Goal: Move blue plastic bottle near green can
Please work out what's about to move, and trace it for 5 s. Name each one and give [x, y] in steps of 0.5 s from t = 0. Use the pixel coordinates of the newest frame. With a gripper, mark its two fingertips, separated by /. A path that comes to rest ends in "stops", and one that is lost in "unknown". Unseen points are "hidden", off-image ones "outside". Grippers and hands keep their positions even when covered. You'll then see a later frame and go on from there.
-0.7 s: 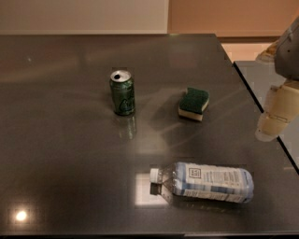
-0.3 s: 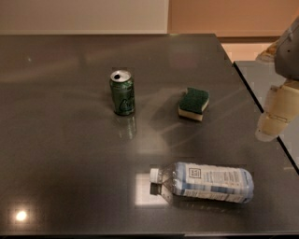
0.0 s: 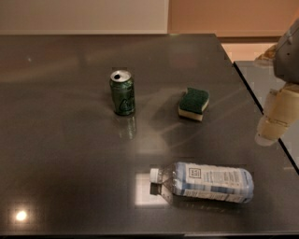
blue plastic bottle: [206, 182] [206, 182] [206, 182] [206, 182] [206, 182] [206, 182] [206, 182] [198, 176] [191, 170] [173, 155] [157, 146]
robot gripper: [256, 63]/[262, 142] [247, 83]/[261, 169] [238, 102]/[255, 193] [228, 120]/[249, 215] [222, 130]/[244, 225] [218, 142]/[236, 223] [214, 162]/[222, 202] [207, 157]/[215, 194] [200, 152]/[208, 185] [185, 138]/[189, 170] [170, 128]/[171, 159]

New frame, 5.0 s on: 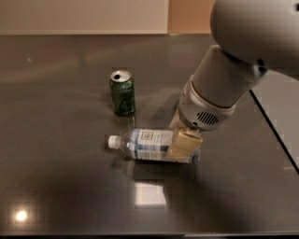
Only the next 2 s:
blue plastic bottle: [157, 146] [142, 141] [134, 136] [129, 131] [125, 126]
robot gripper: [170, 128]/[171, 159] [156, 125]/[155, 152] [147, 120]/[146, 147] [142, 116]/[140, 141] [136, 112]/[134, 136]

